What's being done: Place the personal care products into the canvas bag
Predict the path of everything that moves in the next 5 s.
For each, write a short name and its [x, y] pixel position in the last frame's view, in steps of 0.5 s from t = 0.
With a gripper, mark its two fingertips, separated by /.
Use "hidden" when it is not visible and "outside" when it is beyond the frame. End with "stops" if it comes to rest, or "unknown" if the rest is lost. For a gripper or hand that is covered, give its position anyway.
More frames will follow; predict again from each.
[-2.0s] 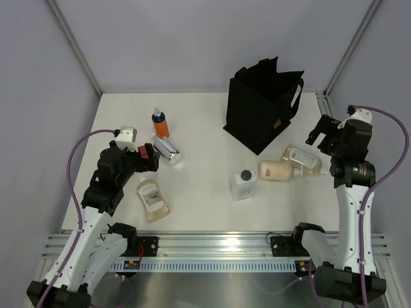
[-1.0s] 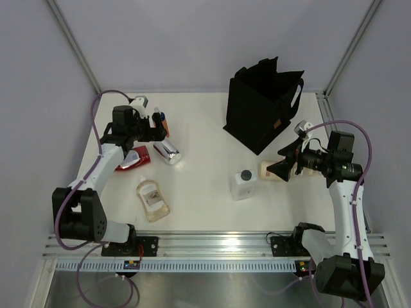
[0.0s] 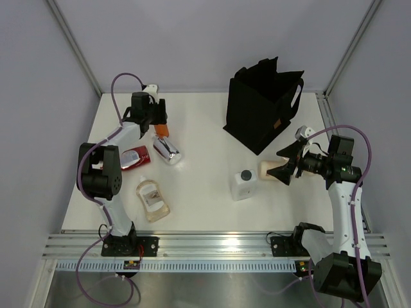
orange spray bottle: [161, 124] [163, 121] [182, 104] [223, 72] [255, 74] [258, 77] [256, 63] [253, 71] [255, 87] hidden hidden
robot's left gripper: [155, 116]/[166, 116] [157, 116]/[168, 116] [175, 97]/[186, 95] [215, 52]/[226, 51] [247, 59]/[259, 57] [250, 60]/[261, 56] [241, 50]/[250, 42] [239, 57]/[250, 52] [245, 73]/[257, 77] [248, 79]/[258, 87] [247, 86]/[258, 93]

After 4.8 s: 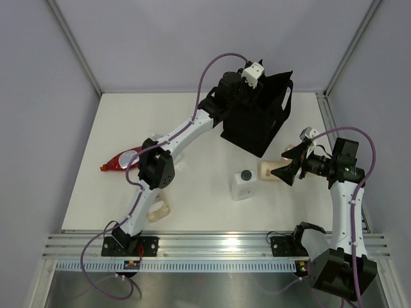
white square bottle with black cap: [243, 185] [243, 185] [243, 185] [243, 185] [243, 185] [243, 186] [239, 158] [251, 85] [273, 81] hidden hidden
black canvas bag: [257, 107] [257, 107] [259, 106] [259, 106] [259, 106] [259, 106] [259, 106] [259, 106] [259, 106] [268, 110] [267, 109]
robot's left gripper: [249, 85]/[259, 92] [243, 84]/[260, 93] [239, 75]/[258, 85] [185, 81]/[209, 91] [161, 161]/[181, 167] [159, 166]/[179, 170] [158, 169]/[177, 173] [156, 172]/[175, 174] [157, 172]/[176, 174] [161, 174]/[179, 174] [166, 175]/[183, 170]
robot's right gripper: [271, 171]/[281, 155] [271, 171]/[281, 155] [271, 174]/[281, 157] [265, 184]/[265, 159] [253, 191]/[249, 168] [246, 192]/[242, 172] [244, 181]/[244, 170] [250, 87]/[257, 78] [272, 65]/[282, 61] [277, 92]/[288, 88] [265, 100]/[280, 96]

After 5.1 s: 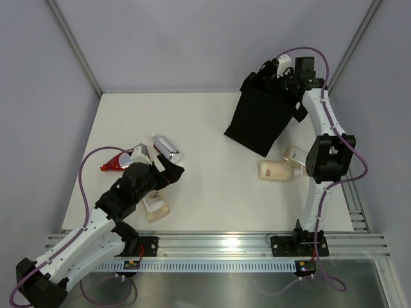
silver bottle with white cap: [166, 149] [166, 149] [166, 149] [166, 149] [167, 149] [169, 149] [191, 146] [200, 143] [203, 141] [223, 121] [280, 51]
robot's left gripper: [166, 176]/[182, 168] [162, 176]/[179, 166] [159, 163]/[178, 152] [157, 161]/[176, 150] [158, 157]/[177, 148] [166, 159]/[180, 155] [192, 153]/[201, 152] [203, 155]/[209, 154] [204, 155]/[210, 154] [194, 149]/[204, 156] [163, 160]/[182, 165]
robot's right gripper: [261, 100]/[277, 92] [263, 89]/[277, 70] [260, 110]/[273, 98] [253, 112]/[267, 96] [256, 145]/[267, 124] [251, 160]/[257, 141] [226, 157]/[234, 150] [196, 141]/[207, 144] [191, 142]/[200, 144] [212, 121]/[217, 122] [273, 45]/[289, 44]

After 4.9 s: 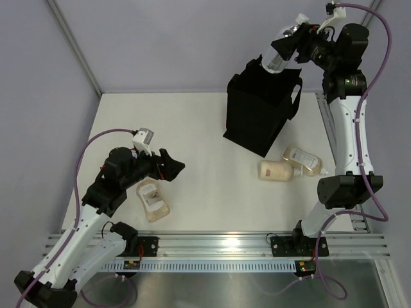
silver bottle with white cap: [283, 46] [265, 86] hidden [256, 85] [256, 90] stops
flat amber bottle with white label: [153, 200] [153, 200] [153, 200] [153, 200] [153, 200] [153, 200] [153, 199] [169, 189] [186, 174] [200, 159] [203, 155]
robot's left gripper: [166, 159]/[184, 164] [155, 168]/[175, 169] [155, 172]/[175, 172] [145, 184]/[164, 174] [138, 194]/[157, 181] [135, 202]/[155, 189] [145, 206]/[165, 197] [159, 199]/[175, 194] [197, 168]/[206, 169] [202, 160]/[210, 161] [201, 158]/[211, 159]
robot's right gripper: [272, 44]/[287, 43] [256, 88]/[270, 86] [245, 85]/[260, 81] [243, 91]/[260, 86] [253, 77]/[268, 67] [254, 110]/[265, 96] [252, 152]/[259, 139] [249, 158]/[253, 144] [212, 154]/[223, 150] [189, 145]/[206, 146] [189, 145]/[201, 144]

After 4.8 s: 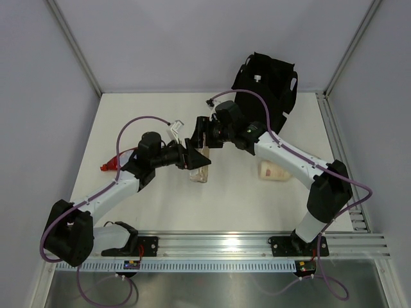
flat amber bottle with white label: [200, 158] [210, 150] [229, 109] [266, 70] [274, 74] hidden [266, 106] hidden hidden hidden hidden
robot's left gripper: [201, 159]/[210, 160] [198, 150]/[209, 154] [189, 153]/[201, 160] [176, 160]/[191, 168] [166, 162]/[184, 163] [151, 167]/[166, 154] [144, 174]/[158, 159] [144, 176]/[163, 166] [159, 161]/[176, 161] [170, 157]/[184, 160] [170, 157]/[185, 161]
robot's right gripper: [188, 146]/[201, 146] [199, 139]/[208, 139] [218, 103]/[225, 105] [283, 31]/[289, 37] [265, 68]/[274, 70] [248, 98]/[257, 95] [248, 101]/[263, 96] [267, 82]/[286, 74] [271, 129]/[285, 110] [272, 180]/[276, 159] [274, 177]/[277, 157]

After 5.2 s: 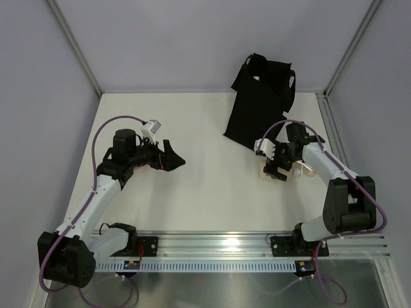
cream pump bottle: [278, 171] [278, 171] [272, 166] [257, 138] [254, 87] [272, 51] [274, 60] hidden hidden hidden hidden
robot's left gripper: [170, 157]/[185, 161] [170, 157]/[185, 161] [170, 157]/[185, 161] [170, 157]/[185, 161] [170, 158]/[184, 161] [169, 158]/[184, 162] [168, 159]/[184, 162] [168, 158]/[183, 162] [164, 159]/[181, 161] [154, 159]/[173, 160] [134, 162]/[152, 150]
robot's right gripper: [272, 178]/[275, 158] [271, 181]/[273, 165] [261, 176]/[267, 163] [245, 140]/[251, 129] [239, 91]/[250, 81] [257, 49]/[274, 43] [259, 65]/[275, 61] [248, 107]/[261, 106] [247, 112]/[260, 109] [260, 82]/[279, 76] [265, 104]/[281, 93]

